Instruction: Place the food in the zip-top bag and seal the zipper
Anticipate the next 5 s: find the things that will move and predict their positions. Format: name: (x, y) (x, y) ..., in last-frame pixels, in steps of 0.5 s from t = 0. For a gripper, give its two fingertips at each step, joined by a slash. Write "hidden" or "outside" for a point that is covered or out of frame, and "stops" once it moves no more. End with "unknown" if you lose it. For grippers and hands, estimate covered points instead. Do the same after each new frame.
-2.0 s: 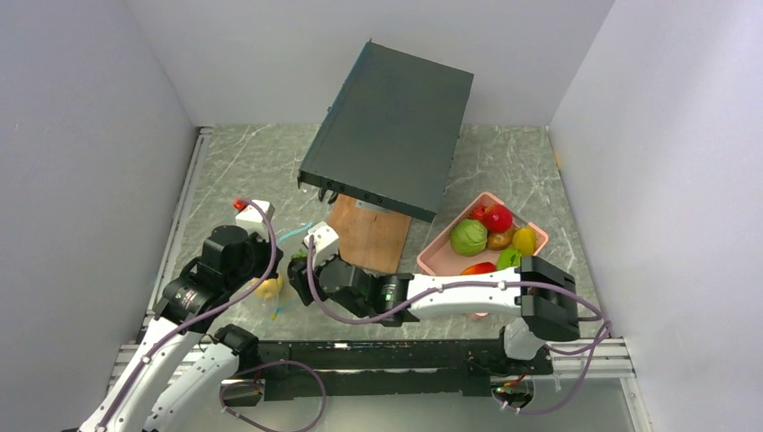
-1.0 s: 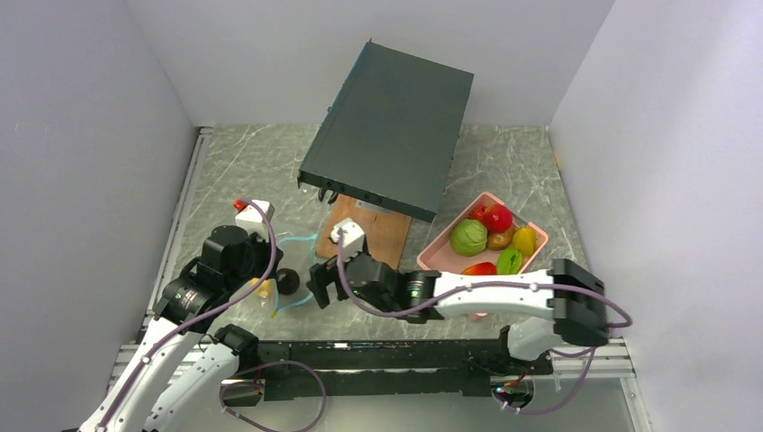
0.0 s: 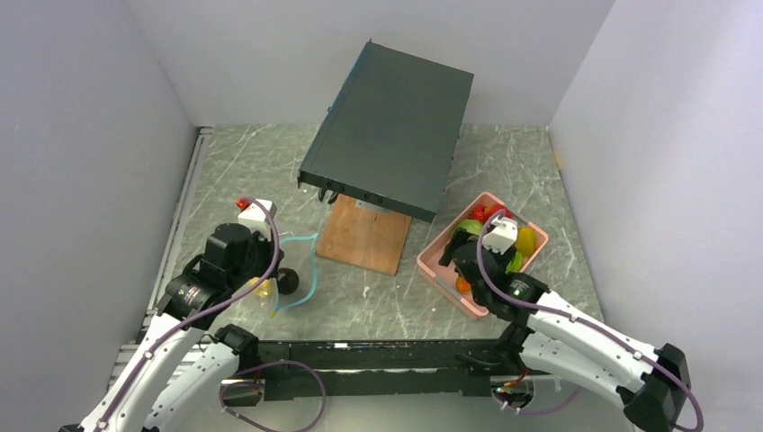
round yellow fruit: (261, 286) (261, 286) (262, 287) (263, 287) (264, 287) (265, 288) (265, 288) (265, 288) (269, 286) (279, 278) (286, 288)
red apple: (498, 218) (498, 218) (495, 220) (485, 226) (475, 231) (441, 254) (429, 258) (372, 292) (315, 287) (297, 274) (300, 265)
red-orange mango: (476, 276) (476, 276) (475, 275) (473, 275) (471, 275) hidden hidden (459, 271) stops
yellow starfruit: (525, 241) hidden hidden hidden hidden (504, 234) stops
green starfruit: (509, 264) hidden (506, 265) (503, 264) (501, 264) (492, 259) stops
pink basket: (483, 254) (483, 254) (482, 254) (479, 252) (476, 251) (467, 250) stops
green cabbage: (469, 237) (469, 237) (467, 237) (463, 237) (459, 236) (449, 240) (450, 235) stops
red tomato: (482, 215) (482, 215) (481, 215) (480, 214) (479, 214) (466, 213) stops
brown potato: hidden hidden (500, 237) hidden hidden (484, 227) stops
robot's right gripper: (449, 245)/(482, 257) (487, 222)/(515, 245) (489, 211)/(514, 234) (491, 219)/(506, 230) (484, 226)/(500, 238) (426, 269)/(444, 272) (426, 269)/(445, 269) (371, 312)/(388, 298) (296, 297)/(315, 281) (296, 292)/(314, 277) (304, 280)/(322, 265)

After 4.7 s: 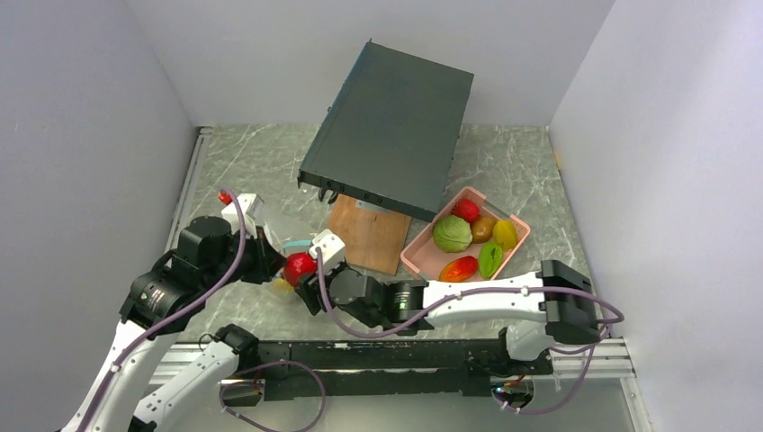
clear zip-top bag with blue zipper: (288, 261) (296, 273) stops
round yellow fruit: (284, 280) (288, 296) (285, 304) stops
red apple: (300, 268) (300, 263) (291, 267) (278, 275) (277, 270) (276, 265) stops
red-orange mango: (459, 271) (459, 271) (459, 271) (459, 271) (459, 271) (459, 271) (459, 271) (455, 270) (460, 266) (461, 256) (408, 284)
robot's right gripper: (298, 285)/(316, 270) (303, 274)/(322, 259) (300, 286)/(330, 263) (332, 284)/(361, 264) (394, 275)/(426, 264) (433, 261)/(467, 265) (459, 253)/(485, 266) (453, 261)/(471, 275) (454, 268)/(466, 277) (456, 251)/(468, 258) (402, 284)/(412, 282)

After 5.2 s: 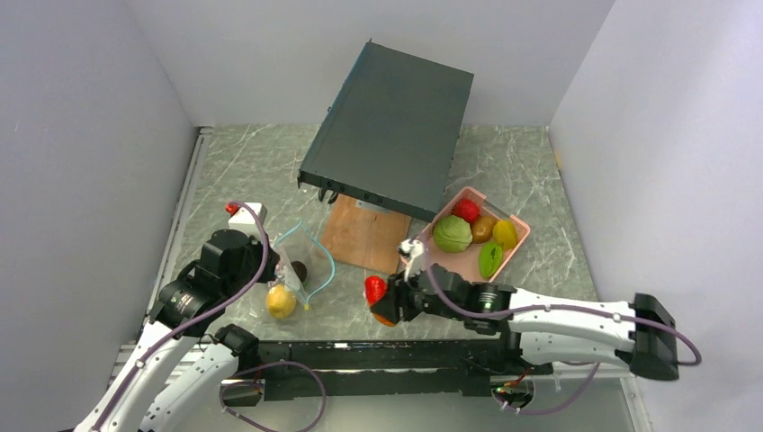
red-orange mango: (380, 301) (312, 265) (307, 264) stops
robot's right gripper: (373, 306)/(384, 299) (310, 277)/(324, 267) (304, 269)/(319, 262) (297, 271)/(322, 259) (318, 265)/(344, 252) (389, 268)/(414, 262) (441, 248)/(466, 254) (480, 228)/(503, 240) (489, 222)/(510, 232) (495, 227)/(515, 234) (497, 224)/(513, 229)

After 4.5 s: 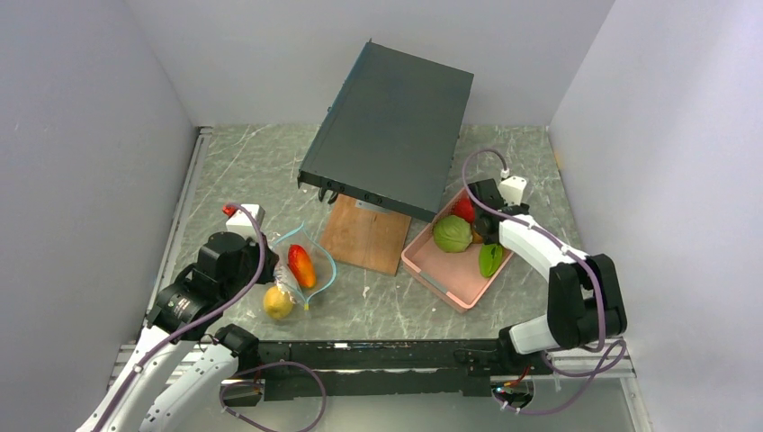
yellow starfruit: hidden hidden hidden (478, 232) (441, 252) (400, 284) (362, 311) stops
dark flat metal case: (387, 129) (387, 129) (387, 129) (387, 129) (387, 129) (386, 132) (384, 138) (384, 146) stops
robot's right gripper: (495, 227)/(515, 234) (497, 223)/(513, 228) (501, 208)/(517, 215) (482, 222)/(498, 229) (447, 242)/(459, 246) (397, 270)/(397, 270) (369, 271)/(383, 269) (355, 311)/(386, 300) (357, 312)/(389, 316) (355, 300)/(378, 319) (357, 303)/(373, 319)

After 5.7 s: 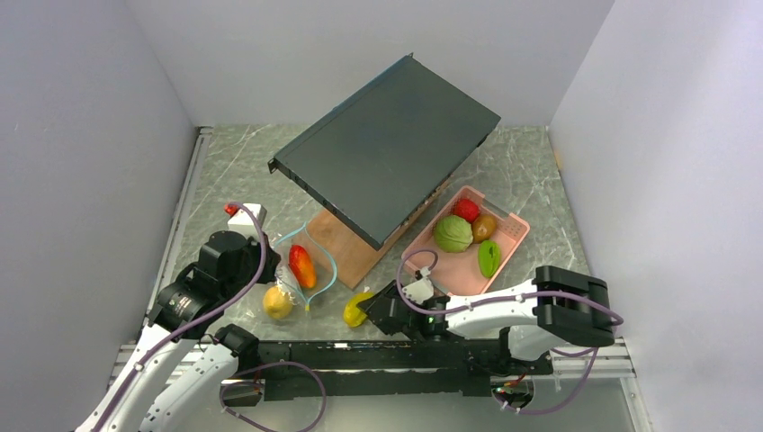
yellow starfruit: (359, 309) (374, 302) (364, 290) (327, 274) (303, 261) hidden (305, 276) stops
robot's right gripper: (361, 304)/(368, 312) (379, 301)/(387, 307) (370, 294)/(378, 295) (328, 277)/(338, 273) (297, 260)/(310, 256) (287, 268)/(313, 257) (294, 269)/(321, 253) (375, 266)/(401, 251) (442, 254)/(470, 258) (458, 244)/(488, 255) (486, 239)/(505, 250)

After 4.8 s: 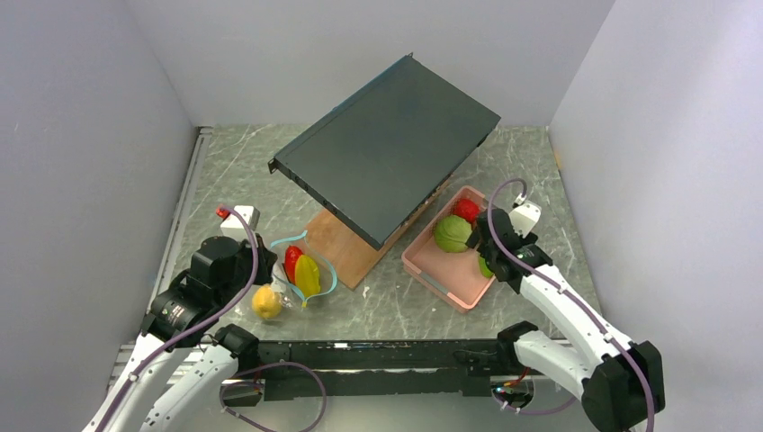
green starfruit: (489, 259) (489, 259) (489, 259) (487, 261) (483, 263) (477, 262) (467, 253) (457, 244) (422, 266) (365, 285) (310, 280)
robot's right gripper: (479, 237)/(506, 252) (487, 242)/(504, 249) (479, 243)/(502, 252) (474, 247)/(496, 255) (480, 245)/(491, 249) (480, 243)/(491, 247) (479, 225)/(489, 231) (465, 224)/(475, 226) (429, 237)/(436, 235) (347, 313)/(354, 304) (302, 268)/(314, 259)

